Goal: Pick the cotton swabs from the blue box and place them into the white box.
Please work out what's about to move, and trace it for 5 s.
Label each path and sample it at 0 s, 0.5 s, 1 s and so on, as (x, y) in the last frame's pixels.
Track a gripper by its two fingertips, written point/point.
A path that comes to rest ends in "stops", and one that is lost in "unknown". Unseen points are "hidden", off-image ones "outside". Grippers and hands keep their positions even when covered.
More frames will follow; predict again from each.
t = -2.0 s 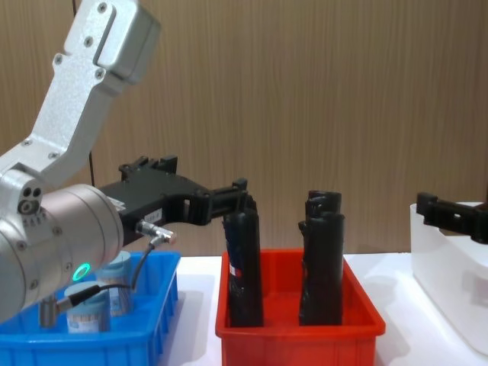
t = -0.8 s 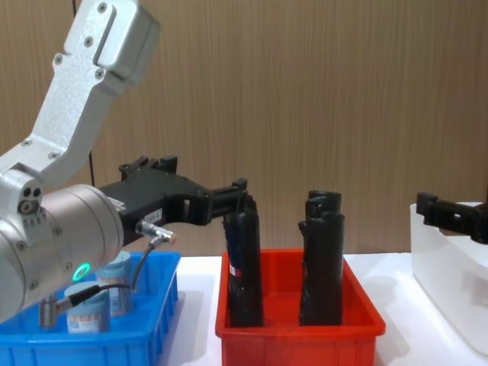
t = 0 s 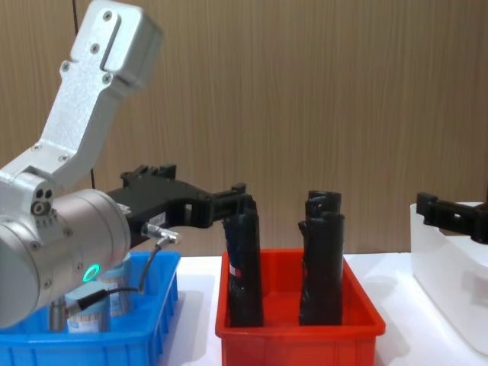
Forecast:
cotton swab jar with blue lid: (88, 315) (88, 315) (88, 315) (88, 315) (88, 315) (88, 315) (89, 315) (90, 315) (89, 314) (92, 301) (112, 255)
left gripper: (240, 198)/(170, 177) (197, 209)/(128, 194) (155, 228)/(87, 220) (133, 244)/(68, 242) (126, 259)/(63, 260) (121, 275)/(64, 278) (119, 286)/(65, 289) (117, 293)/(66, 295) (113, 297)/(67, 299) (112, 286)/(73, 287) (131, 241)/(93, 238)

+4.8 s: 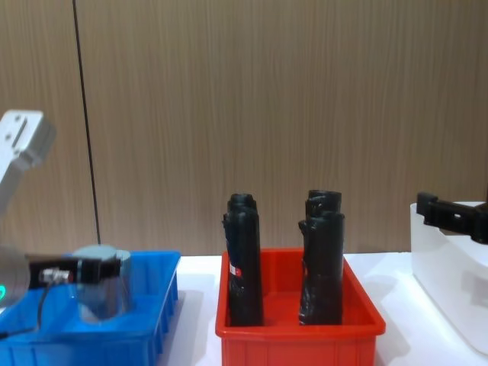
cotton swab jar with blue lid: (98, 283) (133, 214) (198, 180) (264, 149) (321, 137) (359, 125) (385, 119) (394, 117) (398, 116) stops
left gripper: (117, 268)/(79, 266) (152, 201)/(116, 196) (214, 162)/(184, 158) (278, 128)/(252, 125) (335, 110)/(309, 109) (375, 96)/(348, 98) (403, 88)/(373, 92) (414, 85)/(382, 90) (417, 84)/(385, 89) stops
right gripper: (422, 207)/(486, 194) (422, 207)/(486, 194) (422, 207)/(486, 194) (422, 207)/(486, 194) (422, 207)/(486, 194) (422, 207)/(486, 194) (422, 207)/(486, 194) (417, 210)/(485, 195) (405, 220)/(472, 200) (411, 216)/(471, 196) (430, 200)/(482, 185)

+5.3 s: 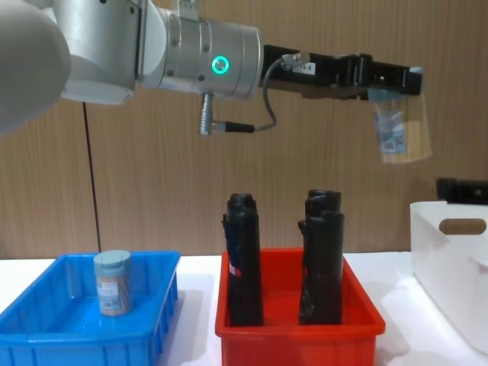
cotton swab jar with blue lid: (400, 116) (400, 116) (400, 116) (400, 116) (400, 116) (400, 116) (400, 116) (400, 116) (400, 113) (400, 108) (399, 104)
left gripper: (419, 84)/(387, 88) (419, 84)/(387, 88) (419, 84)/(387, 88) (419, 84)/(387, 88) (419, 84)/(387, 88) (419, 84)/(387, 88) (419, 84)/(387, 88) (419, 84)/(387, 88) (419, 84)/(383, 89) (422, 84)/(375, 91) (425, 82)/(366, 91)
right gripper: (441, 190)/(486, 178) (424, 176)/(478, 164) (407, 163)/(469, 149) (392, 155)/(455, 141) (384, 154)/(446, 138) (377, 154)/(439, 138) (371, 154)/(434, 138) (369, 150)/(428, 134) (372, 143)/(418, 131) (374, 136)/(411, 127) (373, 131)/(407, 124)

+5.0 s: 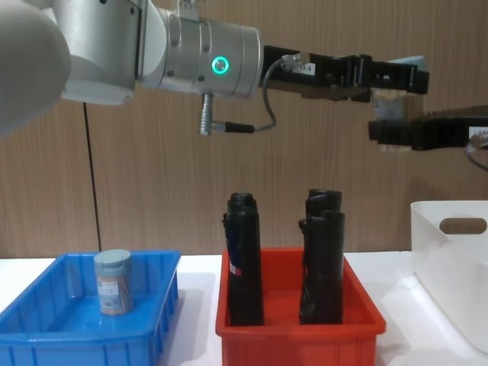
cotton swab jar with blue lid: (399, 104) (399, 112) (420, 148) (471, 168) hidden hidden hidden hidden hidden hidden hidden
white plastic box: (457, 267) (457, 267) (457, 267) (457, 267) (457, 267) (457, 267) (458, 266) (462, 261) (464, 260) stops
right gripper: (373, 131)/(407, 124) (374, 140)/(409, 132) (395, 173)/(429, 165) (449, 192)/(478, 184) outside outside outside outside outside outside outside

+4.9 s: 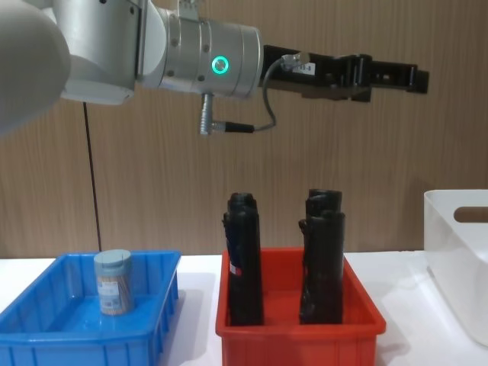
left gripper: (425, 82)/(366, 91) (425, 82)/(366, 91) (425, 82)/(366, 91) (424, 83)/(366, 92) (423, 84)/(365, 93) (414, 92)/(355, 99) (370, 126)/(310, 123) (327, 160)/(266, 147) (288, 183)/(225, 163) (256, 191)/(188, 168) (242, 194)/(172, 169)

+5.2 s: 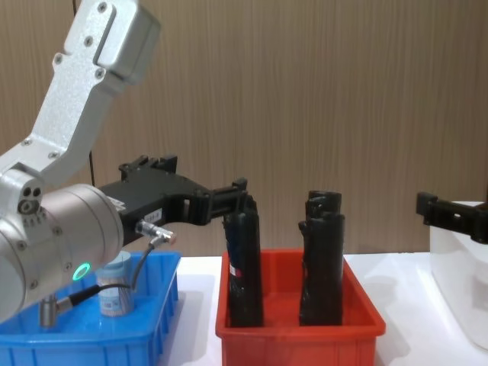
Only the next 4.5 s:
right gripper: (422, 207)/(486, 194) (422, 207)/(486, 194) (422, 207)/(486, 194) (417, 209)/(482, 195) (393, 218)/(452, 204) (369, 228)/(422, 213) (350, 230)/(400, 216) (332, 231)/(380, 218) (320, 231)/(365, 220) (314, 230)/(358, 220)

